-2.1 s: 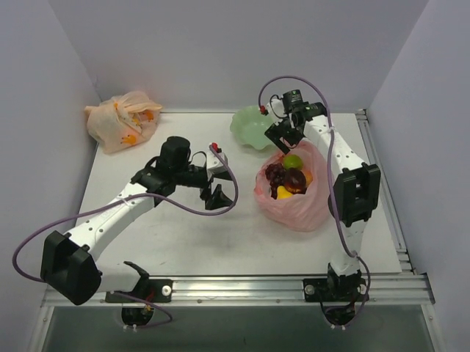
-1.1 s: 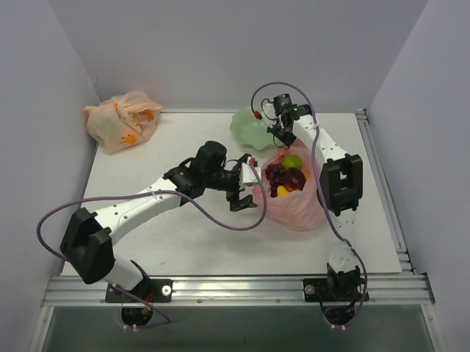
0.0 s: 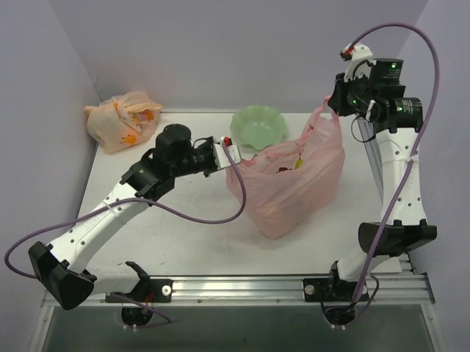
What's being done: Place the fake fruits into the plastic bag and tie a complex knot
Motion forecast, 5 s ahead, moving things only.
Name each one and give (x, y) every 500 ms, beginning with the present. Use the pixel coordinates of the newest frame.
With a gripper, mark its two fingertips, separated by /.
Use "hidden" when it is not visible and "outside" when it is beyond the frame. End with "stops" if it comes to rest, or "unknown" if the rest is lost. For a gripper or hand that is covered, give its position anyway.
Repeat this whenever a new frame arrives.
pink plastic bag: (286, 180) (266, 191) (259, 192) (258, 192) (260, 194) (262, 193) (263, 193) (262, 192) (260, 184) (256, 174) (249, 181)
dark red grapes: (283, 172) (255, 184) (257, 181) (257, 183) (258, 184) (258, 186) (256, 187) (256, 188) hidden hidden hidden
green pear: (299, 166) (276, 183) (274, 185) (276, 186) (276, 187) (276, 188) (276, 188) (276, 188) hidden hidden hidden
robot's left gripper: (234, 153)/(234, 153) (211, 155)/(212, 161) (193, 178)/(208, 203) (198, 150)/(211, 150) (222, 149)/(232, 147) (230, 149)/(230, 149) (233, 162)/(233, 162) (231, 165)/(231, 165) (218, 151)/(218, 151) (191, 113)/(191, 113) (189, 172)/(189, 172)
robot's right gripper: (328, 103)/(330, 102) (325, 147)/(326, 146) (314, 174)/(315, 173) (314, 172)/(315, 171) (313, 171)/(315, 170) (311, 184)/(324, 177) (307, 153)/(328, 136) (300, 156)/(310, 145) (316, 152)/(317, 151) (333, 134)/(335, 133) (304, 216)/(305, 214)

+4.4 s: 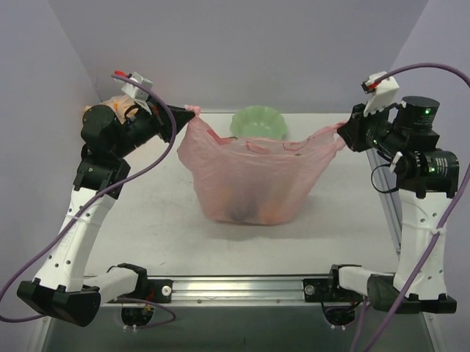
pink plastic bag: (258, 172) (251, 179) (244, 186) (237, 193) (236, 188) (236, 183) stops
dark red grapes: hidden hidden hidden hidden (234, 180) (234, 179) (235, 178) (236, 177) hidden hidden (252, 177)
robot's left gripper: (193, 111)/(193, 111) (191, 165)/(191, 165) (182, 181)/(182, 181) (184, 195)/(184, 195) (184, 191)/(184, 191) (185, 143)/(185, 143) (187, 120)/(201, 150) (249, 176)/(246, 203) (247, 142)/(247, 168) (253, 163)/(253, 164) (242, 173)/(242, 173)
robot's right gripper: (338, 129)/(340, 128) (305, 205)/(306, 204) (306, 224)/(306, 223) (301, 223)/(302, 221) (303, 214)/(303, 212) (311, 177)/(312, 175) (308, 173)/(309, 172) (306, 171)/(307, 169) (305, 180)/(306, 179) (304, 186)/(306, 182) (308, 191)/(325, 160)

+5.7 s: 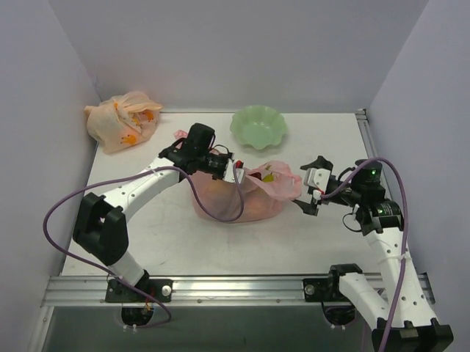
dark red grapes: (252, 177) (255, 179) hidden hidden hidden hidden hidden hidden hidden hidden (231, 181)
robot's left gripper: (245, 174)/(245, 174) (249, 177)/(249, 177) (250, 187)/(250, 187) (247, 200)/(247, 200) (246, 202)/(246, 202) (250, 174)/(248, 203) (259, 167)/(270, 188) (272, 172)/(278, 181) (266, 172)/(274, 185) (261, 166)/(271, 190) (198, 128)/(211, 159)
robot's right gripper: (291, 199)/(300, 167) (280, 189)/(286, 160) (284, 161)/(285, 159) (277, 164)/(279, 163) (275, 162)/(277, 162) (278, 158)/(279, 157) (276, 158)/(277, 157) (274, 157)/(275, 157) (278, 154)/(279, 153) (277, 153)/(279, 153) (278, 157)/(279, 157)

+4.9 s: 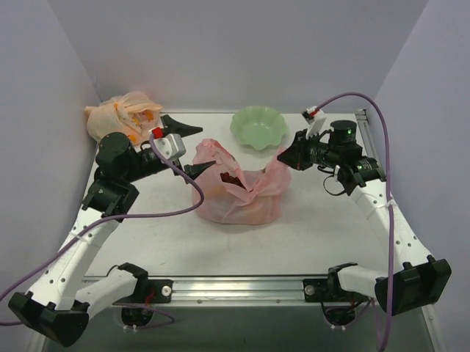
pink plastic bag: (241, 184) (241, 184) (241, 186) (244, 196) (242, 200) (241, 200) stops
dark red grapes: (231, 181) (231, 181) (234, 183) (245, 191) hidden hidden hidden hidden hidden (248, 196) (247, 194)
robot's left gripper: (203, 128)/(216, 159) (208, 137)/(214, 163) (218, 147)/(219, 151) (246, 182)/(246, 182) (252, 174)/(252, 174) (255, 165)/(256, 176) (259, 173)/(259, 173) (255, 171)/(255, 171) (254, 159)/(254, 175) (229, 152)/(232, 177) (234, 161)/(236, 174)
robot's right gripper: (278, 157)/(279, 156) (277, 161)/(279, 160) (276, 163)/(278, 162) (263, 158)/(265, 158) (255, 165)/(257, 164) (255, 167)/(256, 166) (251, 170)/(257, 162) (265, 183)/(276, 161) (257, 174)/(257, 172) stops

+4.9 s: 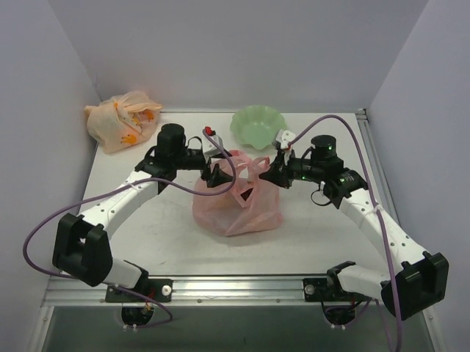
pink plastic bag: (238, 197) (240, 205) (242, 207) (240, 198) (242, 201) (243, 201) (243, 200) (243, 203) stops
robot's left gripper: (232, 157)/(236, 178) (231, 178)/(231, 178) (246, 186)/(246, 186) (248, 151)/(248, 151) (245, 178)/(245, 178) (251, 183)/(251, 183) (254, 178)/(254, 178) (256, 187)/(255, 192) (230, 152)/(229, 169) (250, 146)/(248, 163) (246, 158)/(246, 158)
robot's right gripper: (259, 175)/(260, 174) (260, 171)/(261, 170) (252, 183)/(252, 181) (254, 172)/(255, 170) (256, 180)/(257, 178) (252, 188)/(256, 176) (252, 197)/(256, 178) (254, 187)/(255, 184) stops

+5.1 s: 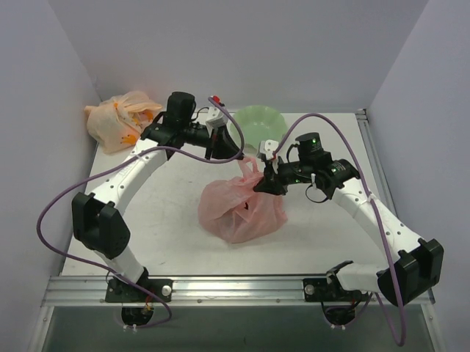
pink plastic bag: (243, 204) (242, 202) (242, 207) (243, 207) (246, 204) (254, 207) (258, 207) (257, 208) (253, 210) (248, 212) (246, 215)
robot's left gripper: (244, 156)/(244, 156) (238, 153)/(238, 153) (240, 219)/(240, 219) (242, 198)/(242, 198) (248, 196)/(248, 196) (262, 195)/(262, 195) (267, 196)/(267, 196) (267, 199)/(267, 199) (270, 196)/(270, 196) (269, 196)/(269, 196) (272, 210)/(272, 210)
robot's right gripper: (254, 189)/(254, 187) (253, 184)/(253, 183) (250, 188)/(250, 187) (252, 194)/(252, 193) (246, 192)/(246, 191) (246, 202)/(248, 200) (280, 196)/(287, 188) (279, 190)/(281, 189) (261, 202)/(268, 198) (249, 200)/(254, 197) (252, 206)/(256, 203)

